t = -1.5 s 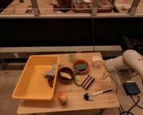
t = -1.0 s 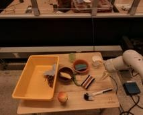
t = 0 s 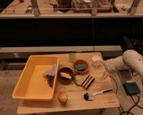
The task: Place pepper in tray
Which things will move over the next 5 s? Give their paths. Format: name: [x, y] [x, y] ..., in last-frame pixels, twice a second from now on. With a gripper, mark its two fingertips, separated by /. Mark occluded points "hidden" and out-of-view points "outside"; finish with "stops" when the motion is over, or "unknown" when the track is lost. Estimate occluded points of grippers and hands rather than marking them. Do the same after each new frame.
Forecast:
robot's right gripper: [99, 78]/[95, 62] [99, 78]/[95, 62] [99, 78]/[95, 62] [98, 79]/[95, 63] [97, 81]/[94, 65] [91, 84]/[88, 68] [87, 88]/[85, 72] [82, 89]/[82, 74] [80, 88]/[79, 74] [77, 89]/[77, 75] [76, 87]/[76, 77]

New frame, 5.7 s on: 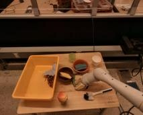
green chili pepper: [74, 81] [74, 81] [74, 80] [77, 77] [84, 70] [80, 68] [70, 69] [62, 71] [54, 73] [47, 76] [39, 81]
robot's right gripper: [76, 85]/[76, 79] [76, 84]/[76, 80] [76, 83]/[76, 81] [81, 81]/[81, 79] [90, 76]/[90, 74] [88, 73]/[87, 72] [79, 71]/[78, 69] [69, 71]/[68, 69] [65, 74]/[64, 72] [57, 76]/[56, 75] [51, 81]/[49, 79]

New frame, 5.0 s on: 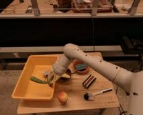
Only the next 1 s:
robot's right gripper: [51, 81]/[49, 79] [52, 85]/[45, 76] [53, 88]/[43, 73]

